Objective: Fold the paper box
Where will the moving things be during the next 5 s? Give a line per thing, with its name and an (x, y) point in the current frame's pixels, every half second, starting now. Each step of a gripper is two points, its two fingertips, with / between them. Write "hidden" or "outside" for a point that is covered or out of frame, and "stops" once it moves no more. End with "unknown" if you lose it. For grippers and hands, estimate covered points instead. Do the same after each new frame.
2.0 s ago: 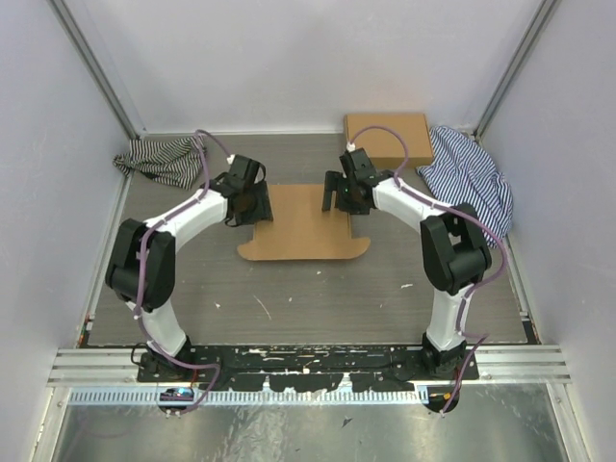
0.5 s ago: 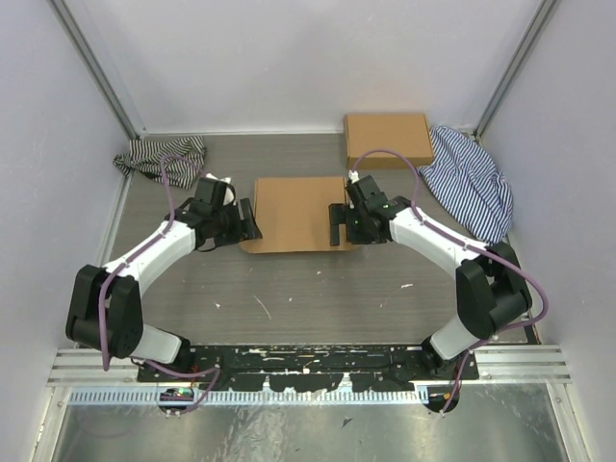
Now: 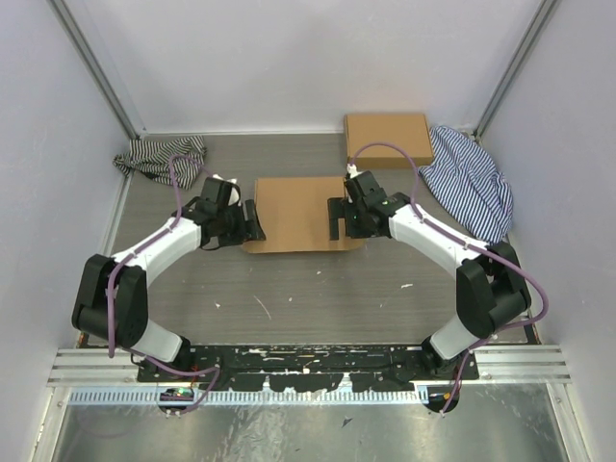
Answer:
robot's left gripper: (243, 241)/(264, 237) (247, 239)/(267, 235) (256, 243)/(274, 238) (256, 248)/(274, 243) (256, 251)/(274, 247) (255, 260)/(272, 256) (253, 264)/(272, 260) (248, 255)/(268, 252) (256, 257)/(276, 255) stops
robot's right gripper: (333, 236)/(364, 234) (329, 239)/(360, 236) (322, 246)/(351, 243) (324, 247)/(352, 245) (326, 252)/(355, 249) stops

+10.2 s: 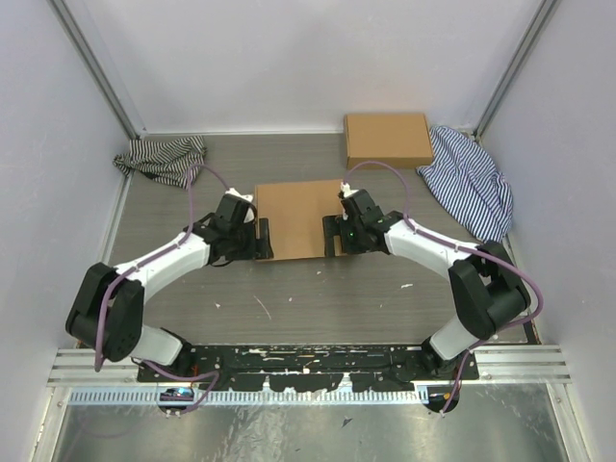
robot's left gripper: (249, 255)/(272, 254) (248, 249)/(273, 248) (252, 246)/(276, 245) (255, 253)/(276, 252) (253, 257)/(274, 255) (253, 259)/(274, 258) (253, 263)/(274, 261) (248, 262)/(268, 261) (245, 258)/(265, 256) (258, 248)/(258, 248) (259, 261)/(259, 261)
robot's right gripper: (327, 253)/(356, 249) (327, 252)/(357, 248) (325, 249)/(353, 245) (324, 254)/(349, 250) (325, 253)/(350, 249) (325, 253)/(350, 249) (324, 257)/(348, 254) (329, 258)/(354, 255) (333, 257)/(356, 254) (308, 168)/(308, 168) (298, 184)/(299, 184)

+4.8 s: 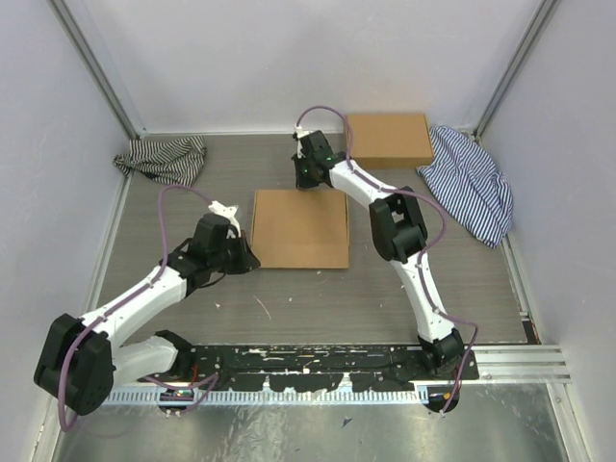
brown cardboard box: (299, 229) (301, 231) (302, 232) (299, 243) (297, 249) (295, 252) (295, 254) (295, 257) (296, 262) (291, 260) (289, 257)
robot's left gripper: (258, 262)/(258, 262) (262, 263)/(262, 263) (265, 264)/(265, 264) (262, 269)/(262, 269) (264, 280)/(264, 280) (278, 280)/(281, 280) (322, 284)/(323, 284) (329, 305)/(330, 305) (341, 298)/(341, 298) (332, 286)/(333, 286) (331, 283)/(334, 285)
robot's right gripper: (297, 185)/(298, 185) (296, 182)/(297, 182) (293, 190)/(295, 190) (289, 210)/(290, 209) (283, 216)/(284, 215) (277, 218)/(279, 217) (318, 214)/(322, 213) (325, 227)/(328, 226) (312, 228)/(314, 227) (304, 223)/(306, 222) (298, 222)/(300, 222)

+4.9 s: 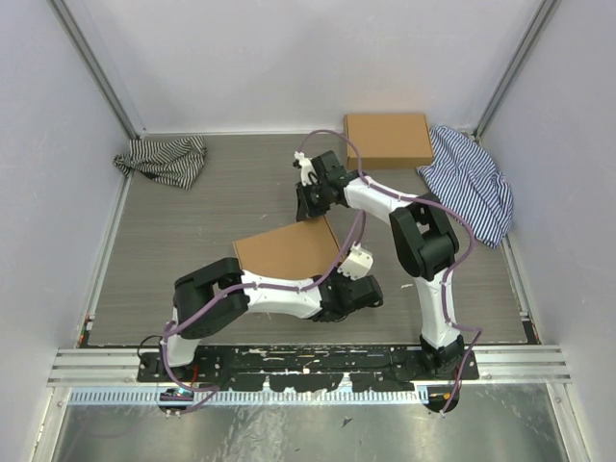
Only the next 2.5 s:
robot's left gripper: (332, 282)/(335, 283) (318, 281)/(325, 285) (323, 284)/(332, 289) (255, 264)/(291, 278) (180, 261)/(219, 265) (175, 263)/(212, 263)
robot's right gripper: (298, 222)/(300, 222) (308, 217)/(312, 217) (320, 208)/(330, 206) (354, 224)/(375, 224) (376, 238)/(411, 241) (383, 241)/(418, 246)

